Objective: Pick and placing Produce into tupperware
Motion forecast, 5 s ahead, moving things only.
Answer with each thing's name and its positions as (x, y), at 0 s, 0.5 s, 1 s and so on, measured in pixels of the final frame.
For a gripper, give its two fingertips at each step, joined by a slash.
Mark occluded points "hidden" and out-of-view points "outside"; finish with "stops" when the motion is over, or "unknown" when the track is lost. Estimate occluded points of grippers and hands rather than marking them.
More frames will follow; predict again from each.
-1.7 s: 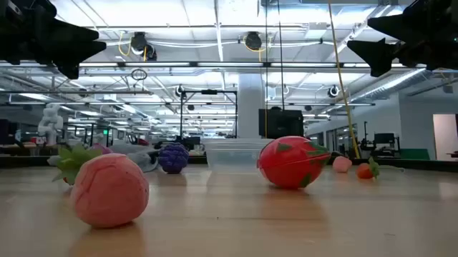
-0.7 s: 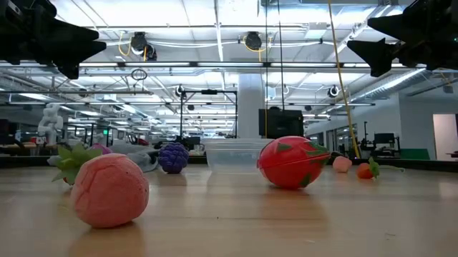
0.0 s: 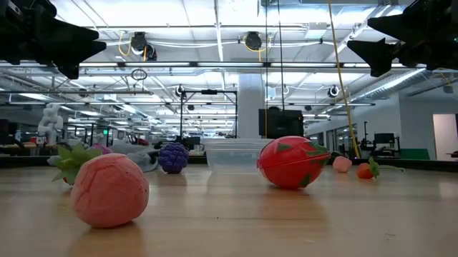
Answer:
robot's left gripper: (106, 45)/(99, 36) (106, 45)/(99, 36) (107, 46)/(100, 36) (110, 48)/(107, 39) outside (116, 1)/outside (107, 53)/(112, 53) (100, 68)/(106, 70) (92, 77)/(102, 79) (79, 94)/(102, 100) (82, 116)/(108, 123)
robot's right gripper: (367, 32)/(349, 51) (367, 31)/(350, 50) (369, 20)/(351, 40) (371, 12)/(352, 33) outside outside outside stops

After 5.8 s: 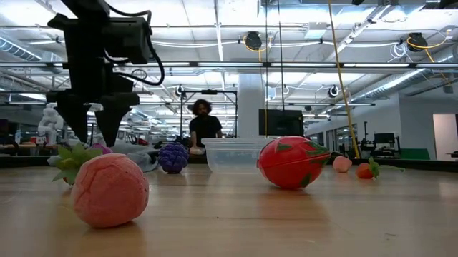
purple striped toy onion: (99, 156) (99, 156) (99, 156) (99, 156) (99, 156) (99, 156) (98, 152) (114, 131) (171, 79) (220, 49) (227, 89)
robot's left gripper: (86, 142)/(111, 147) (90, 148)/(115, 153) (85, 158)/(108, 168) (96, 158)/(119, 166) (94, 157)/(116, 166) (96, 158)/(113, 165) (93, 159)/(110, 166) (105, 141)/(122, 147) (183, 78)/(197, 69) (236, 39)/(248, 32) (228, 94)/(238, 95)

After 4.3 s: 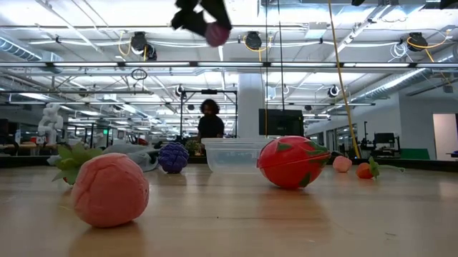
purple striped toy onion: (217, 34) (224, 73) (231, 111) (232, 138) (230, 150) (230, 152) (229, 155) stops
robot's left gripper: (221, 40)/(234, 29) (224, 75)/(235, 74) (233, 120)/(244, 123) (237, 136)/(248, 139) (228, 152)/(239, 157) (231, 152)/(242, 156) (231, 151)/(242, 156) (227, 138)/(238, 147) (207, 76)/(219, 73) (170, 84)/(190, 83) (167, 109)/(197, 106)

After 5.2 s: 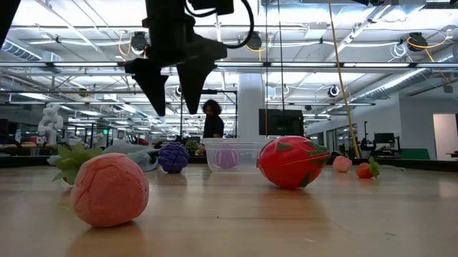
dark purple toy grapes: (173, 158) (173, 158) (173, 158) (173, 158) (173, 158) (173, 158) (173, 158) (173, 158) (171, 158) (166, 157) (161, 157)
robot's left gripper: (163, 117)/(193, 116) (160, 133)/(188, 135) (170, 135)/(197, 135) (164, 143)/(190, 146) (165, 150)/(191, 153) (169, 154)/(195, 156) (169, 160)/(194, 164) (167, 161)/(192, 165) (169, 162)/(189, 165) (171, 160)/(187, 163) (174, 150)/(189, 153)

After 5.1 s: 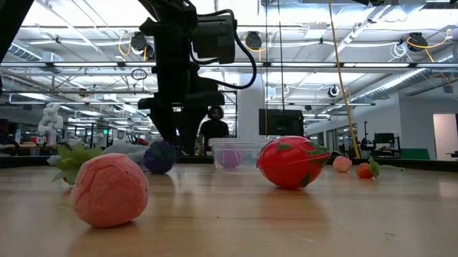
robot's left gripper: (174, 150)/(189, 153) (174, 130)/(189, 130) (150, 121)/(147, 125) (160, 119)/(151, 125) (167, 127)/(155, 137) (159, 140)/(140, 154) (168, 140)/(151, 156) (171, 147)/(152, 162) (174, 153)/(154, 170) (175, 154)/(156, 170) (173, 156)/(160, 167)

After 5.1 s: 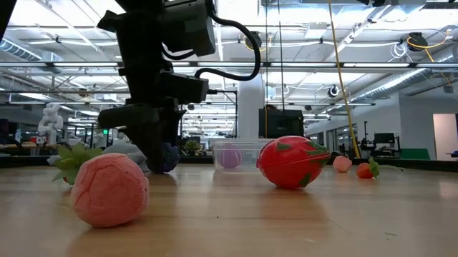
dark purple toy grapes: (163, 157) (182, 132) (216, 106) (237, 110) (239, 124) (229, 138) (228, 139) (227, 140) (225, 142) (230, 127) (226, 128)
robot's left gripper: (173, 156)/(161, 167) (195, 130)/(185, 144) (230, 100)/(232, 105) (236, 104)/(245, 101) (238, 129)/(248, 129) (228, 138)/(237, 138) (227, 139)/(235, 139) (225, 140)/(234, 141) (224, 141)/(232, 142) (231, 122)/(239, 123) (226, 127)/(234, 129)

